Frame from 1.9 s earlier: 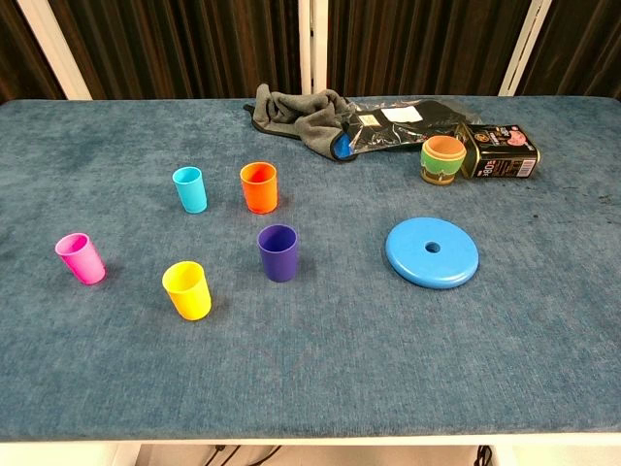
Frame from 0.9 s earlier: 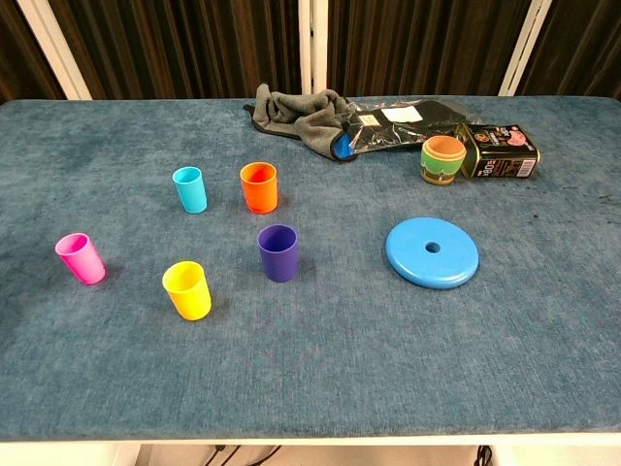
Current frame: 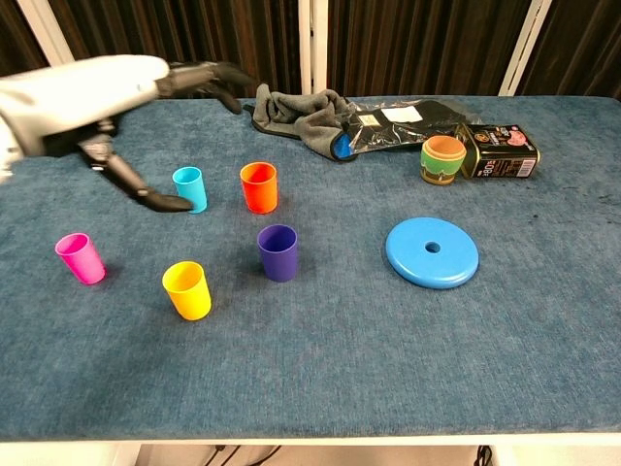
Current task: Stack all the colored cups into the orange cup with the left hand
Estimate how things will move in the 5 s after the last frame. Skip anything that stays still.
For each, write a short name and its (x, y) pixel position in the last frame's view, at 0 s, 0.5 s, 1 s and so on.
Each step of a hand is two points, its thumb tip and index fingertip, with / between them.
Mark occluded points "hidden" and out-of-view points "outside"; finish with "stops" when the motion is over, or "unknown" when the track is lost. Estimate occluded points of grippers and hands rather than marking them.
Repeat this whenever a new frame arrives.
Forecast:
purple cup: (278, 252) (278, 252) (278, 252) (278, 252) (278, 252) (275, 244) (273, 200) (259, 159) (254, 149) (249, 159) (257, 177)
white and black robot hand: (189, 205)/(238, 111) (268, 257)/(306, 176) (272, 277)/(303, 209) (274, 273)/(302, 223) (278, 271)/(301, 235) (281, 262)/(296, 231) (278, 220)/(292, 189) (264, 178)/(278, 151) (259, 166)/(271, 141) (253, 178)/(272, 151) (253, 162)/(281, 129)

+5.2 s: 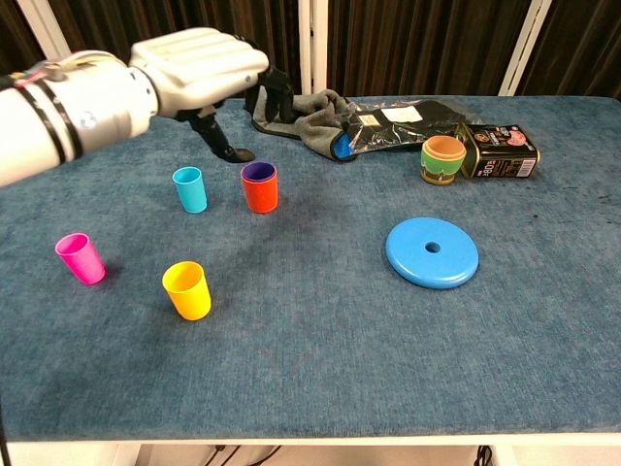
yellow cup: (187, 289) (187, 289) (187, 289) (187, 289) (187, 289) (187, 289) (187, 289) (194, 266) (235, 174) (246, 153) (249, 161)
white and black robot hand: (252, 156)/(285, 120) (162, 223)/(202, 164) (125, 289)/(171, 223) (147, 314)/(192, 249) (159, 319)/(200, 259) (173, 320)/(210, 268) (180, 310)/(204, 271) (185, 288)/(209, 249) (229, 194)/(249, 155) (241, 170)/(258, 135) (244, 171)/(262, 135)

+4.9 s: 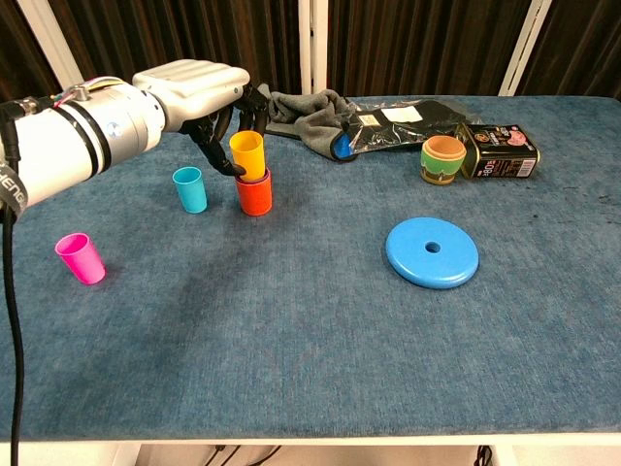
yellow cup: (248, 155) (253, 185) stops
light blue cup: (190, 189) (190, 189) (190, 189) (190, 189) (190, 189) (190, 189) (190, 189) (190, 189) (192, 180) (210, 150) (235, 139)
white and black robot hand: (244, 172)/(259, 137) (244, 170)/(272, 127) (188, 178)/(217, 132) (162, 195)/(193, 145) (164, 204)/(189, 161) (178, 203)/(196, 166) (180, 200)/(193, 170) (180, 197)/(194, 169) (184, 187)/(195, 159) (201, 158)/(212, 128) (226, 149)/(238, 116)

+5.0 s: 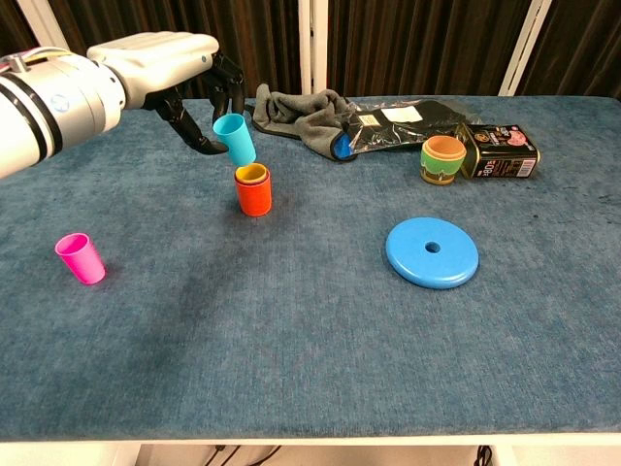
light blue cup: (235, 139) (235, 155) (238, 158) (243, 178) stops
pink cup: (81, 258) (81, 258) (81, 258) (81, 258) (81, 258) (81, 258) (81, 258) (81, 258) (81, 258) (80, 256) (104, 203)
white and black robot hand: (226, 149)/(238, 116) (227, 163)/(237, 132) (231, 168)/(241, 136) (229, 170)/(256, 110) (166, 157)/(198, 87) (60, 240)/(104, 168) (64, 273)/(101, 208) (71, 277)/(96, 227) (78, 272)/(97, 234) (83, 269)/(91, 238) (106, 216)/(112, 183)

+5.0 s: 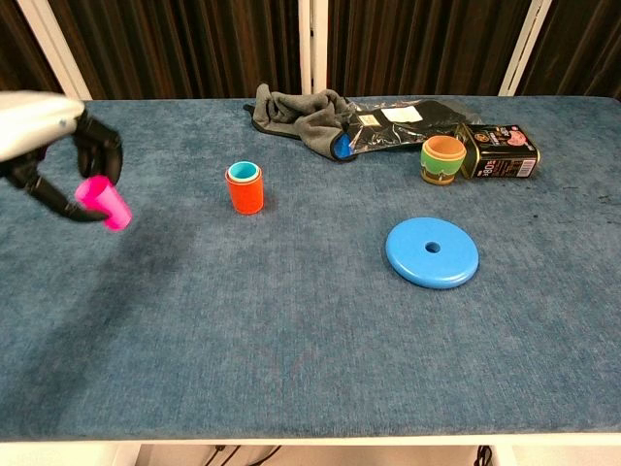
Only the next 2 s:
pink cup: (104, 203) (182, 137) (229, 137) (238, 149) (242, 158)
white and black robot hand: (106, 216)/(112, 183) (187, 146)/(190, 117) (234, 146)/(238, 118) (243, 157)/(246, 131) (242, 164)/(254, 139)

